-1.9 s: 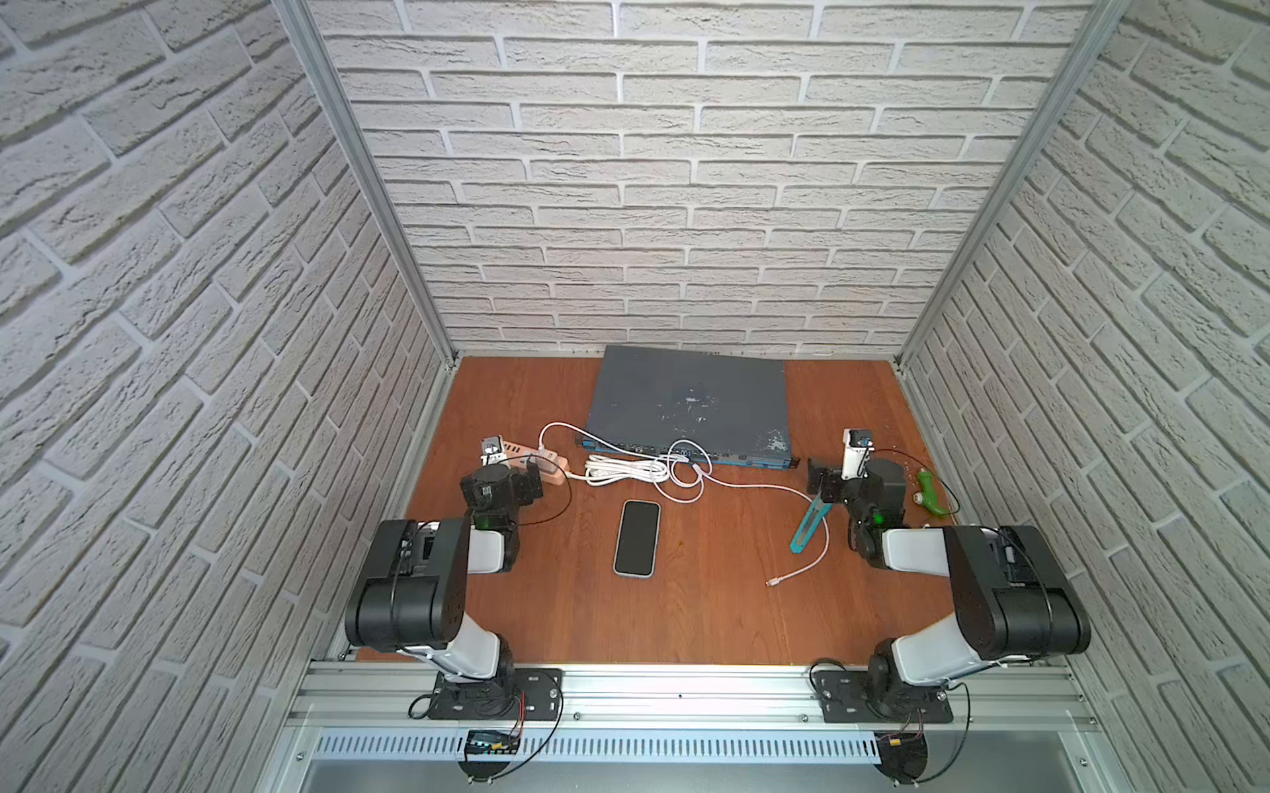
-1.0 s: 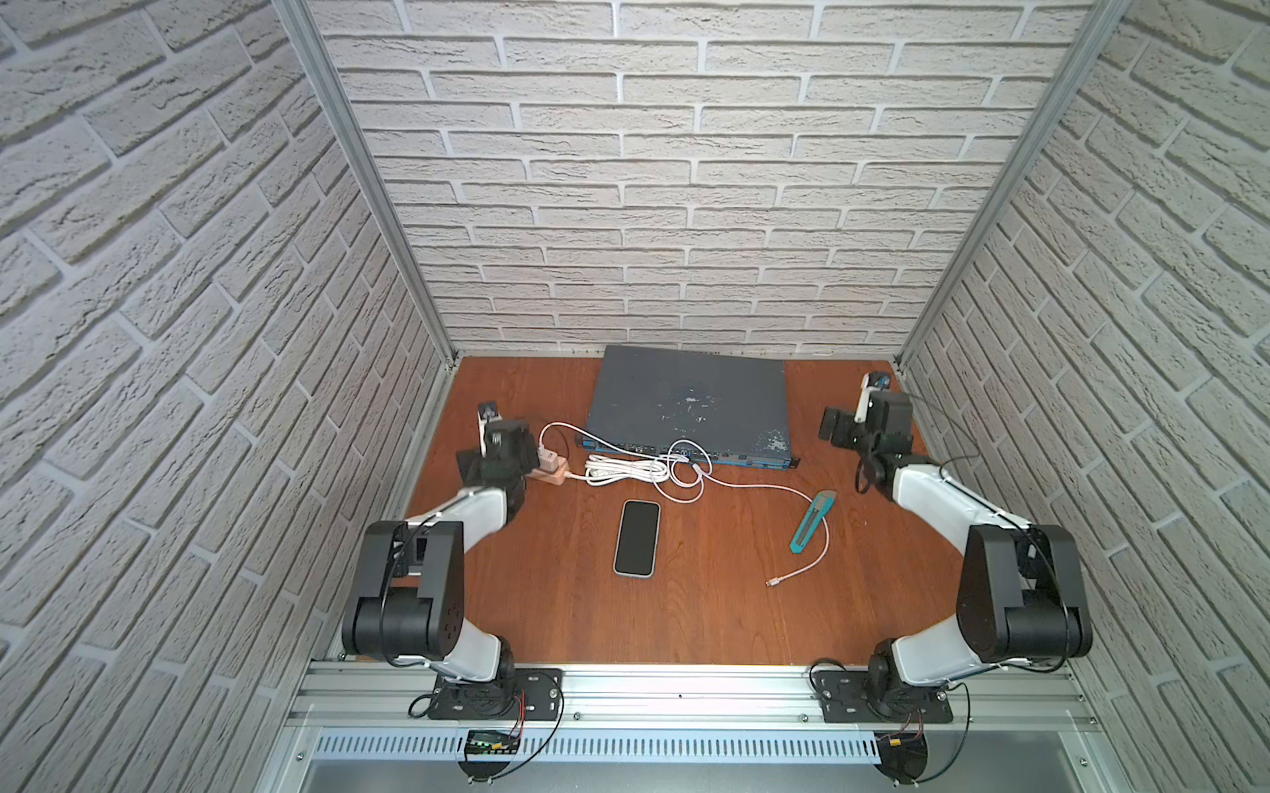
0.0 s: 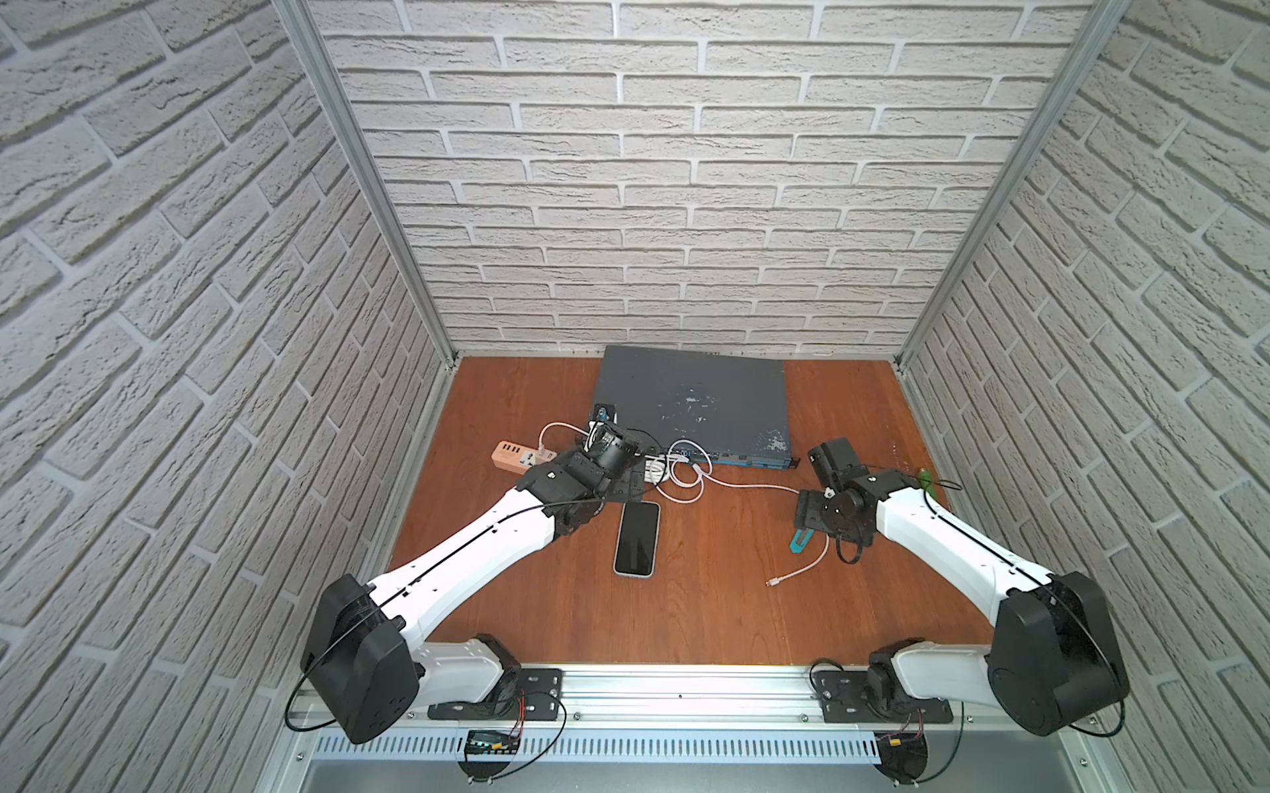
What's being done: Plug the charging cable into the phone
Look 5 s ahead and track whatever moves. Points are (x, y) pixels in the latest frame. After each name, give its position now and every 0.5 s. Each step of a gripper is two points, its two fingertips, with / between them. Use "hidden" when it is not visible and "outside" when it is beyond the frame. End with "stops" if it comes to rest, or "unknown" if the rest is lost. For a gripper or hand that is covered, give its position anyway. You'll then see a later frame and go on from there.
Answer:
teal utility knife: (812, 523) (812, 523) (812, 523) (812, 523) (810, 523) (808, 522) (808, 511) (822, 494) (845, 466) (860, 461) (873, 462)
robot's left gripper: (580, 464)/(630, 468) (574, 477)/(625, 481) (570, 477)/(622, 480) (570, 477)/(622, 481) (571, 478)/(622, 482) (571, 480)/(623, 483) (581, 490)/(630, 488) (584, 491)/(633, 485) (587, 492)/(636, 486) stops
robot's right gripper: (804, 517)/(846, 529) (796, 517)/(829, 529) (794, 520)/(821, 530) (792, 521)/(819, 531) (798, 521)/(811, 526) (797, 520)/(810, 525) (794, 504)/(808, 509) (808, 487)/(822, 492) (836, 459)/(852, 465) (856, 451)/(870, 458) (864, 458)/(878, 465)

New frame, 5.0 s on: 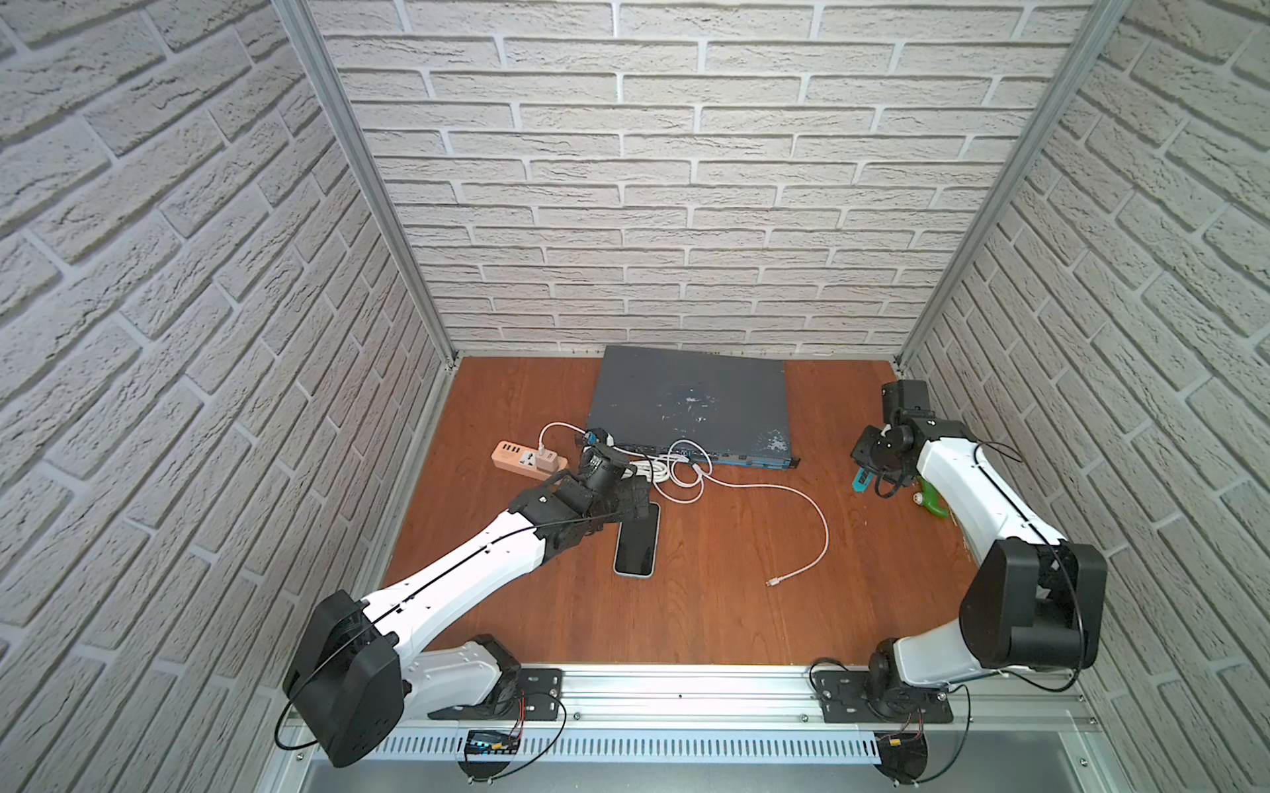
robot's left gripper: (597, 494)/(644, 489) (600, 494)/(647, 489) (602, 490)/(649, 486) (600, 488)/(647, 484) (599, 488)/(646, 483) (595, 489)/(642, 484) (587, 500)/(634, 493) (578, 519)/(625, 511) (575, 523)/(623, 514) (591, 532)/(640, 530) (595, 526)/(645, 526)
robot's right gripper: (864, 458)/(878, 465) (862, 466)/(874, 474) (854, 470)/(866, 478) (853, 473)/(866, 481) (840, 458)/(878, 484) (843, 458)/(882, 484) (816, 443)/(859, 462) (777, 465)/(822, 471) (763, 491)/(807, 490) (786, 532)/(828, 536) (790, 552)/(825, 562)

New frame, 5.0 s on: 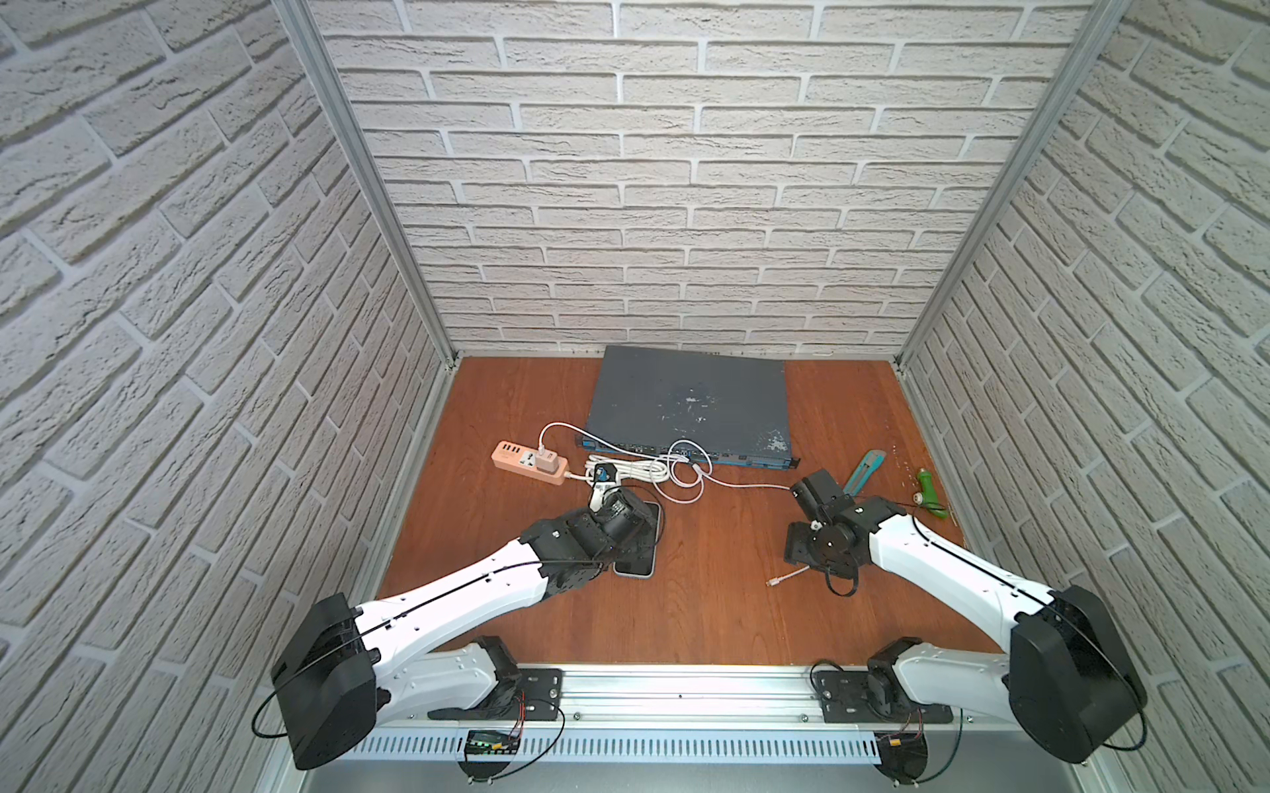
robot's left gripper: (595, 526)/(645, 526) (587, 523)/(637, 522) (587, 522)/(638, 521) (586, 521)/(636, 520) (615, 525)/(662, 524) (701, 523)/(738, 535) (717, 527)/(744, 537) (733, 537)/(735, 538) (690, 516)/(692, 516) (679, 534)/(681, 534) (677, 537)/(679, 537)
robot's right gripper: (790, 552)/(825, 562) (789, 546)/(818, 557) (791, 557)/(818, 568) (801, 557)/(803, 557) (763, 529)/(764, 530) (734, 507)/(735, 508) (735, 507)/(736, 507) (731, 504)/(745, 508) (746, 492)/(791, 482) (698, 541)/(717, 499) (693, 529)/(701, 505)

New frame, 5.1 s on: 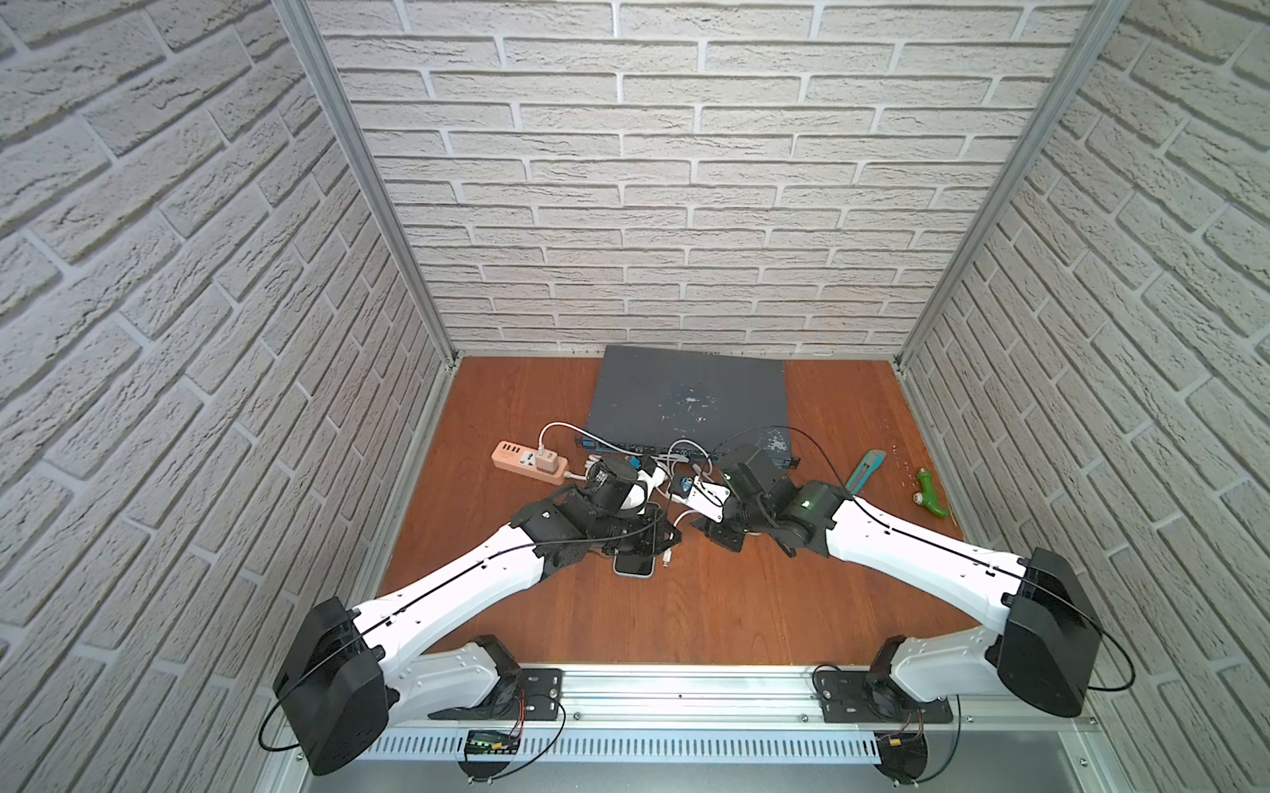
robot's left gripper: (677, 537)/(679, 537) (639, 517)/(678, 518) (598, 503)/(631, 498) (635, 481)/(663, 476) (676, 457)/(699, 453) (693, 447)/(705, 444) (689, 445)/(702, 441) (691, 441)/(693, 440) (694, 442)/(696, 441) stops
robot's right gripper: (693, 524)/(699, 506) (697, 514)/(698, 512) (707, 506)/(709, 504) (725, 502)/(727, 501) (728, 498)/(730, 497) (729, 504)/(731, 502) (727, 507)/(729, 506) (728, 509)/(730, 507) (724, 512)/(727, 509) (709, 511)/(754, 483) (734, 501)/(775, 477)

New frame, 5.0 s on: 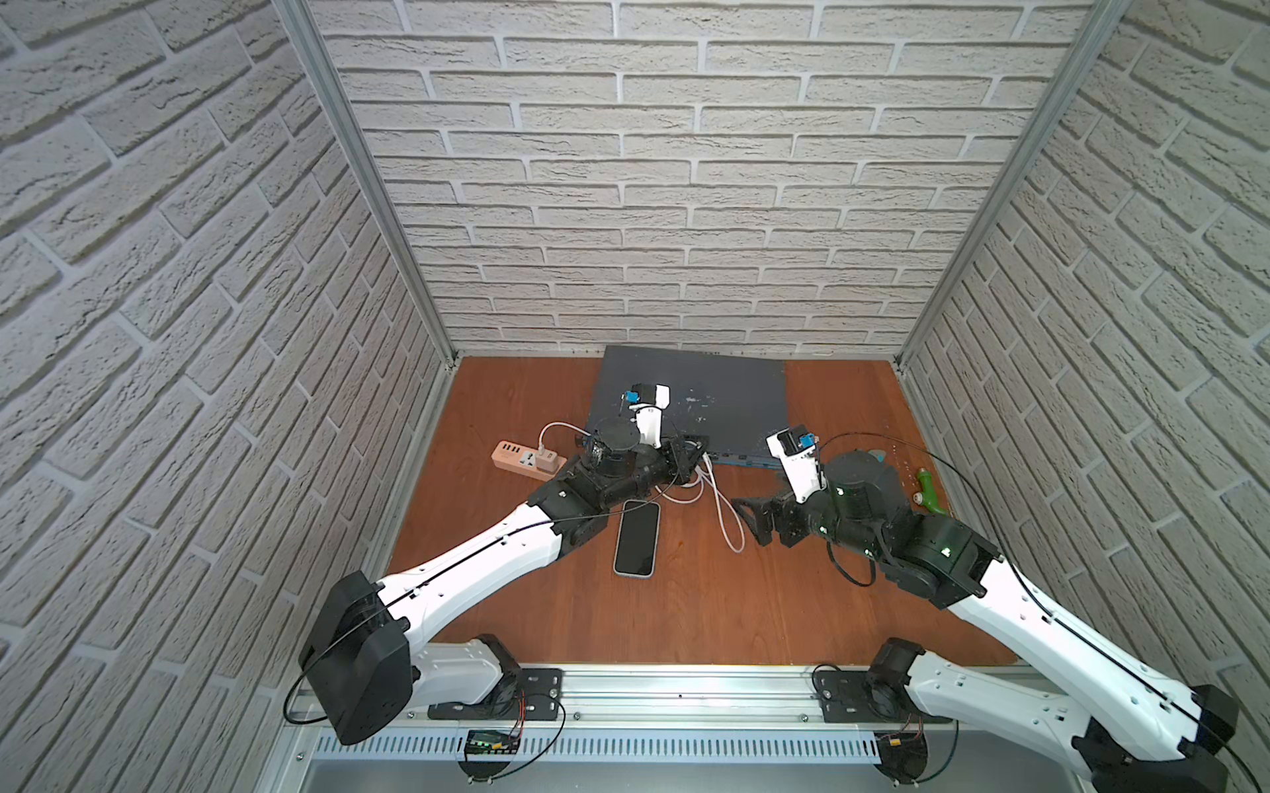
robot's left gripper: (703, 440)/(706, 440) (706, 444)/(709, 444) (707, 452)/(710, 452) (707, 451)/(710, 452) (703, 450)/(706, 450) (665, 448)/(681, 445) (638, 456)/(656, 452) (626, 483)/(670, 476) (609, 498)/(658, 495) (604, 507)/(653, 508) (597, 512)/(646, 514)
robot's right gripper: (734, 501)/(775, 477) (717, 503)/(738, 487) (713, 478)/(729, 469) (707, 473)/(717, 468) (703, 469)/(705, 468) (712, 473)/(714, 471) (709, 485)/(712, 483) (744, 483)/(747, 481) (763, 475)/(766, 474) (760, 483)/(763, 482) (757, 485)/(760, 485)

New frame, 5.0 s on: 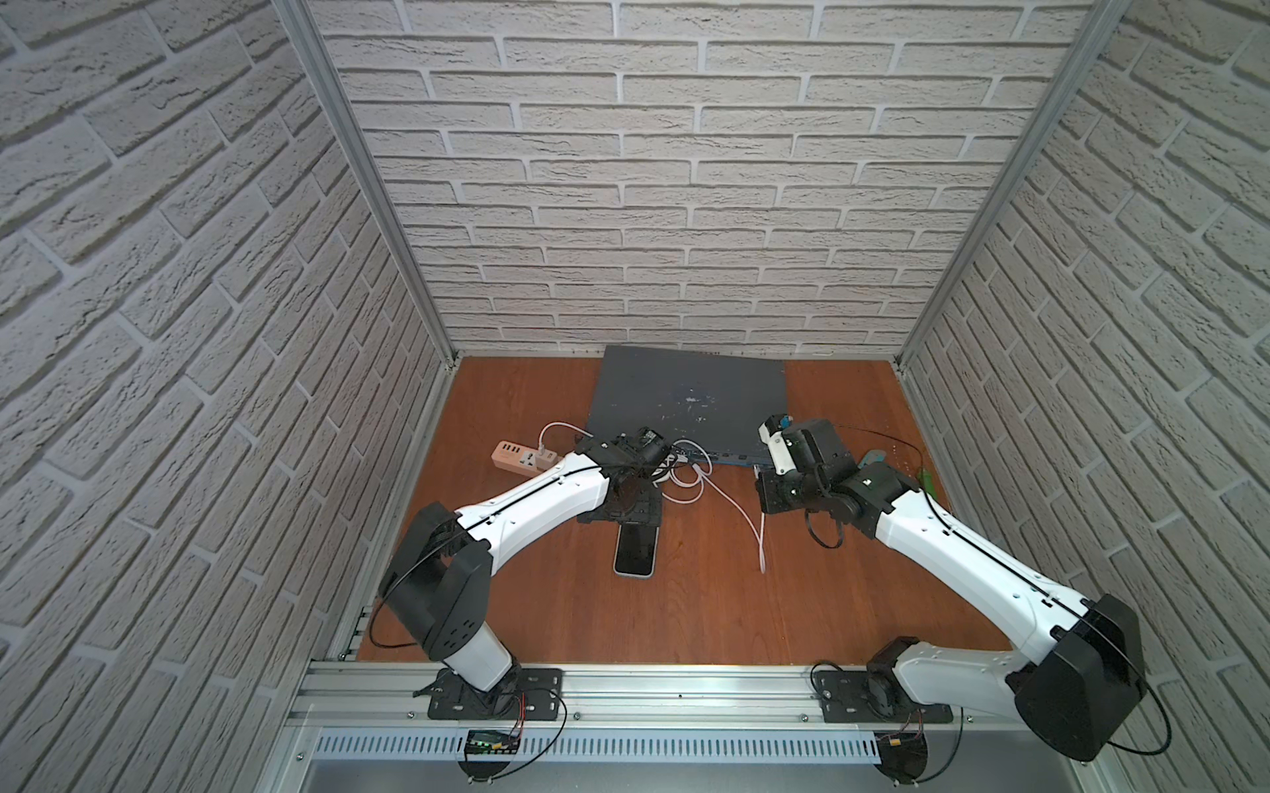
black smartphone: (637, 537) (637, 537) (637, 537) (637, 537) (637, 537) (637, 537) (627, 534) (630, 521) (625, 520) (616, 522) (609, 529)
robot's left gripper: (597, 512)/(646, 514) (599, 515)/(647, 517) (613, 516)/(660, 520) (618, 519)/(663, 524) (618, 522)/(663, 527) (623, 523)/(659, 527) (613, 521)/(649, 521) (609, 508)/(645, 497) (606, 514)/(637, 491) (588, 518)/(616, 488) (580, 533)/(606, 499)
robot's right gripper: (757, 485)/(760, 485) (756, 486)/(758, 486) (755, 487)/(758, 486) (755, 487)/(757, 486) (755, 490)/(758, 489) (757, 491)/(760, 491) (757, 490)/(759, 490) (752, 494)/(754, 493) (731, 506)/(733, 505) (718, 513)/(720, 511) (714, 493)/(717, 491)

